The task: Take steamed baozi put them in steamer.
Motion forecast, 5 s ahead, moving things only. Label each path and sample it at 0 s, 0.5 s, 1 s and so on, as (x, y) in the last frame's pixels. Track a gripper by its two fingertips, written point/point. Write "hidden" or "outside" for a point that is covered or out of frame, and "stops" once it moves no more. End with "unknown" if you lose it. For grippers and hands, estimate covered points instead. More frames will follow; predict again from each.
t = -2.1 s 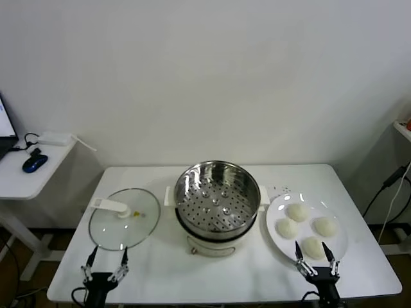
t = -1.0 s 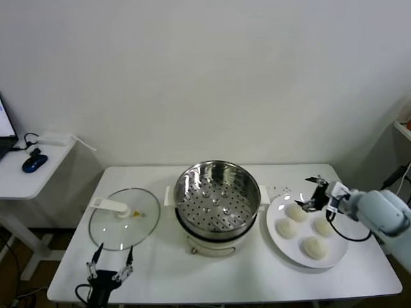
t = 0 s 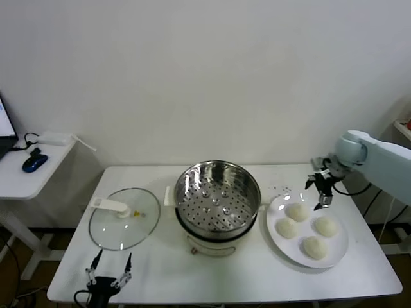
white baozi: (297, 212) (296, 212) (296, 212) (295, 209) (295, 194) (264, 174) (234, 165) (217, 173) (215, 181) stops
robot's right gripper: (306, 191)/(314, 211) (298, 197)/(305, 217) (295, 200)/(301, 219) (297, 202)/(302, 217) (292, 181)/(299, 197) (251, 153)/(264, 169) (217, 158)/(235, 167) (208, 172)/(226, 178) (205, 173)/(223, 180) (204, 166)/(226, 175) (233, 171)/(256, 187)

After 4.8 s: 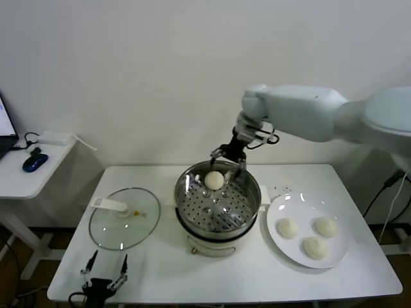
white baozi: (287, 228) (287, 228) (287, 228) (287, 228) (287, 228) (286, 227) (286, 222) (282, 198) (252, 174) (212, 176) (198, 193)
robot's right gripper: (217, 167)/(240, 180) (258, 176)/(277, 197) (287, 192)/(297, 215) (291, 206)/(299, 229) (289, 213)/(296, 235) (288, 215)/(295, 236) (289, 214)/(294, 229) (286, 186)/(292, 203) (253, 161)/(258, 178) (210, 165)/(214, 182) (199, 183)/(203, 199)

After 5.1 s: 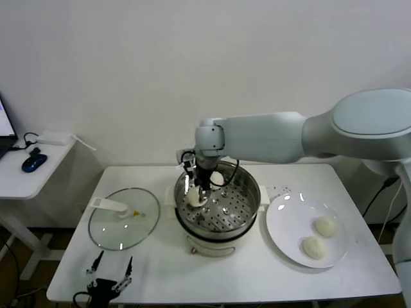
white baozi: (314, 248) (314, 248) (314, 248) (314, 248) (314, 248) (314, 247) (313, 246) (302, 216) (258, 193) (242, 203) (226, 212)
robot's right gripper: (198, 185)/(202, 201) (202, 177)/(207, 199) (258, 170)/(268, 192) (301, 203)/(315, 227) (313, 222)/(327, 247) (312, 231)/(324, 255) (310, 235)/(319, 253) (298, 205)/(309, 222) (253, 182)/(270, 196) (225, 204)/(246, 209) (207, 213)/(226, 215)

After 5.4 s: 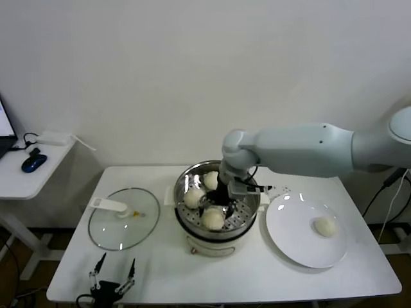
white baozi: (325, 227) (325, 227) (325, 227) (325, 227) (325, 227) (324, 222) (324, 217) (316, 205) (287, 182) (266, 189) (245, 196)
robot's left gripper: (107, 249)/(134, 254) (108, 250)/(136, 256) (109, 251)/(137, 257) (109, 255)/(137, 260) (107, 258)/(135, 264) (107, 259)/(135, 264) (107, 257)/(135, 262) (109, 253)/(137, 259) (111, 250)/(139, 256) (111, 251)/(139, 258) (109, 253)/(137, 260)
robot's right gripper: (201, 212)/(226, 215) (244, 181)/(269, 194) (300, 182)/(315, 205) (322, 198)/(334, 221) (325, 207)/(335, 229) (323, 213)/(332, 234) (324, 216)/(332, 233) (317, 197)/(326, 215) (282, 167)/(291, 185) (243, 167)/(251, 184) (235, 184)/(242, 201)

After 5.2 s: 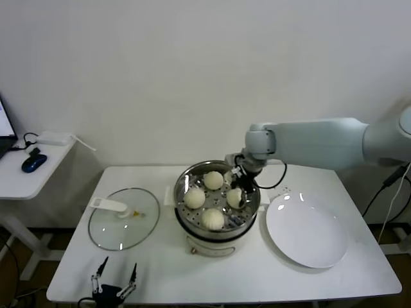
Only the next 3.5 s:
robot's right gripper: (235, 188)/(242, 204) (239, 174)/(247, 196) (255, 159)/(255, 183) (230, 155)/(220, 180) (258, 161)/(237, 175) (300, 219)/(276, 223) (312, 242)/(286, 243) (312, 249)/(286, 250)

